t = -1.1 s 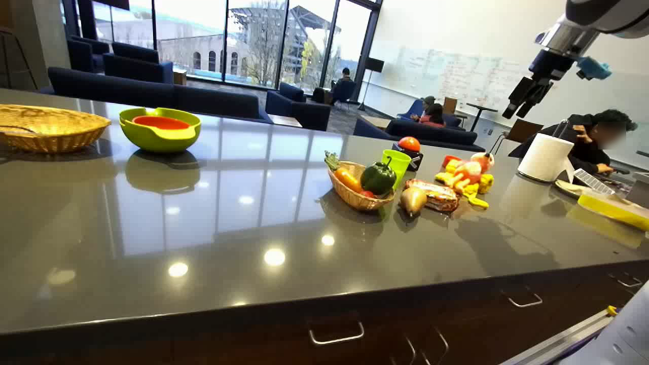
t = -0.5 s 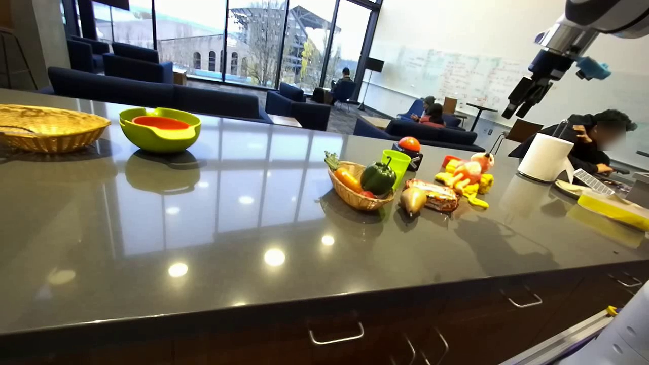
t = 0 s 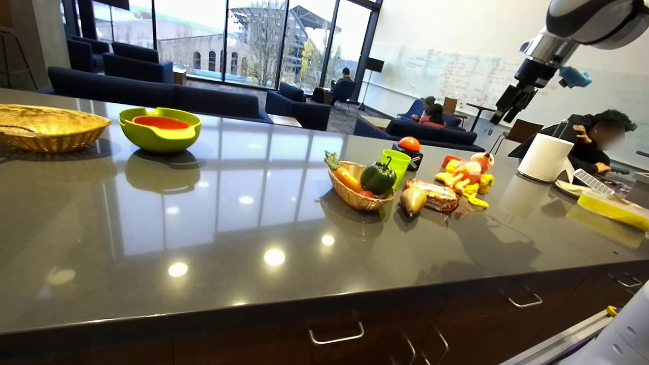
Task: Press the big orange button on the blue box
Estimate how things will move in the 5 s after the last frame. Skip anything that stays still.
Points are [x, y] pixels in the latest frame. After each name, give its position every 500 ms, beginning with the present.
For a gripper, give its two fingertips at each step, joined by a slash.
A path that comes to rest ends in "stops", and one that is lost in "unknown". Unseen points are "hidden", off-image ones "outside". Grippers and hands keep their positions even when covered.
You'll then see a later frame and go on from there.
black robot gripper: [494, 123]/[507, 122] [472, 124]/[482, 123] [449, 125]/[457, 124] [431, 123]/[436, 123] [420, 127]/[422, 128] [416, 133]/[418, 133] [413, 134]/[415, 134] [410, 138]/[412, 138] [411, 136]/[413, 136] [413, 130]/[415, 130] [414, 128]/[416, 128]

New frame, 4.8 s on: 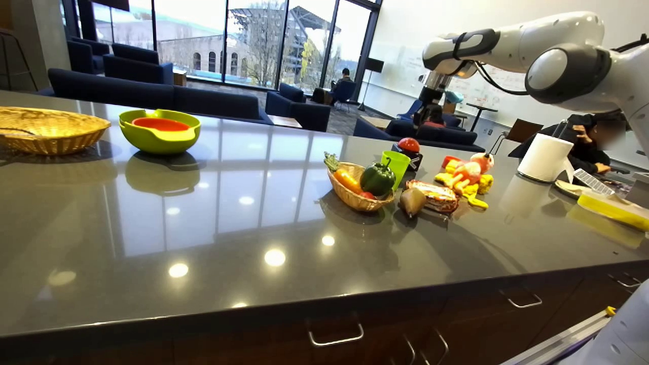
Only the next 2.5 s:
black robot gripper: [414, 129]/[416, 129] [416, 127]/[418, 127] [417, 126]/[419, 126] [425, 116]/[427, 116] [435, 101]/[437, 101] [449, 92]/[451, 93]

